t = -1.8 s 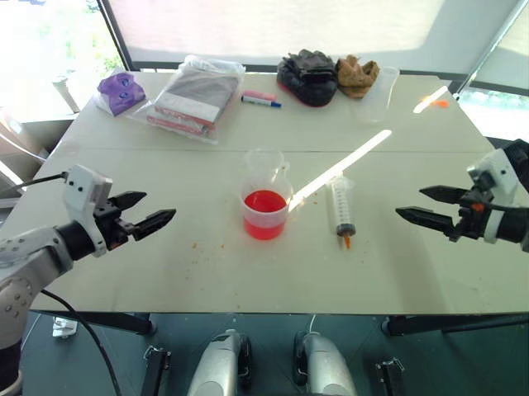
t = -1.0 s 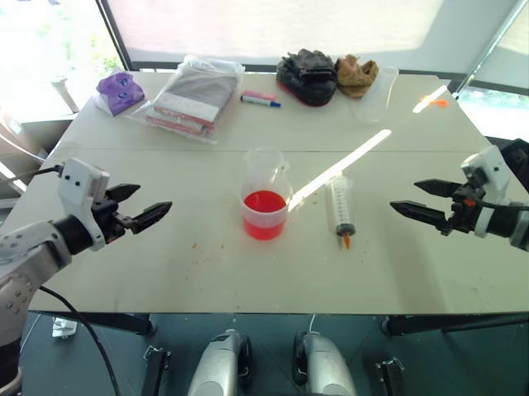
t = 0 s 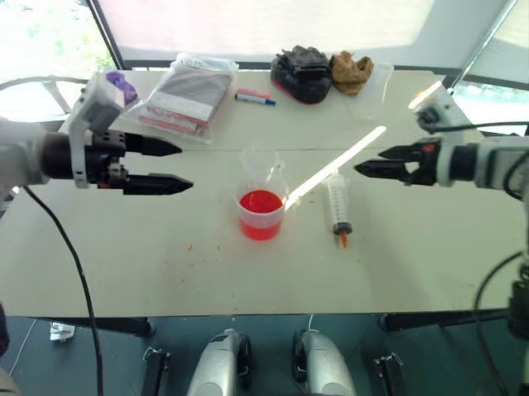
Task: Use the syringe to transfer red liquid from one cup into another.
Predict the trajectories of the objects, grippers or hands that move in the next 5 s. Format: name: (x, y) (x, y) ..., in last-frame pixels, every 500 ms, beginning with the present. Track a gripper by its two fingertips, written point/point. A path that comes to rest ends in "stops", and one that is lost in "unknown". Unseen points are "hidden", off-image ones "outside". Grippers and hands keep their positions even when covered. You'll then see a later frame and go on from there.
clear syringe with orange tip: (338, 203) (336, 202) (331, 203) (355, 143) (342, 43) (274, 101) (250, 138) (248, 146) (248, 149) (249, 156) (250, 164)
left gripper: (194, 184)/(183, 151) (212, 199)/(197, 167) (217, 202)/(198, 172) (211, 193)/(190, 167) (198, 159)/(174, 136) (201, 151)/(177, 126) (231, 99)/(205, 59) (231, 107)/(208, 65) (235, 107)/(214, 66) (246, 111)/(225, 68) (253, 118)/(237, 82)
right gripper: (354, 167)/(378, 154) (326, 190)/(339, 186) (313, 199)/(327, 196) (340, 140)/(357, 136) (327, 16)/(366, 14) (255, 91)/(288, 88) (231, 132)/(260, 124) (231, 142)/(259, 133) (231, 146)/(259, 136) (231, 151)/(259, 142) (233, 159)/(259, 149)

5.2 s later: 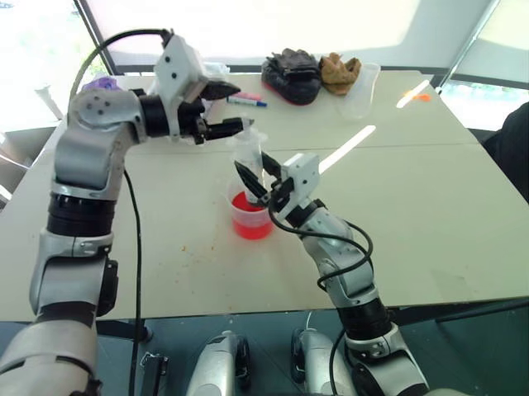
clear syringe with orange tip: (250, 166) (250, 162) (248, 157) (252, 138) (259, 108) (265, 78) (245, 81) (238, 84) (236, 82) (231, 89) (232, 94)
left gripper: (254, 121)/(241, 90) (254, 115)/(251, 105) (248, 104)/(247, 95) (232, 106)/(227, 94) (207, 111)/(195, 96) (182, 116)/(163, 98) (195, 94)/(174, 73) (225, 68)/(205, 45) (218, 66)/(203, 40) (217, 45)/(201, 17) (220, 42)/(203, 12)
right gripper: (234, 161)/(260, 151) (235, 159)/(261, 149) (234, 160)/(260, 150) (237, 143)/(264, 134) (242, 115)/(272, 108) (246, 87)/(279, 82) (228, 86)/(257, 80) (223, 84)/(250, 79) (220, 83)/(247, 78) (217, 91)/(243, 85) (218, 95)/(243, 90)

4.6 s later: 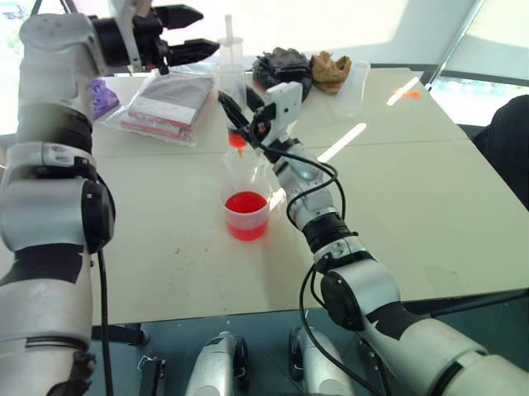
clear syringe with orange tip: (233, 89) (231, 95) (230, 101) (231, 104) (232, 107) (232, 110) (232, 113) (235, 114) (240, 114) (250, 109) (289, 78)
left gripper: (220, 45)/(204, 16) (219, 41)/(203, 11) (219, 37)/(203, 7) (223, 43)/(208, 15) (231, 49)/(217, 22) (235, 54)/(227, 38) (236, 61)/(232, 53) (240, 65)/(238, 58) (245, 67)/(243, 59) (243, 72)/(240, 63) (219, 87)/(213, 76)
right gripper: (218, 91)/(245, 85) (217, 97)/(243, 91) (217, 102)/(241, 97) (217, 105)/(242, 100) (218, 109)/(243, 103) (218, 111)/(243, 105) (218, 116)/(243, 109) (221, 115)/(246, 107) (225, 112)/(251, 104) (235, 103)/(263, 95) (276, 64)/(308, 57)

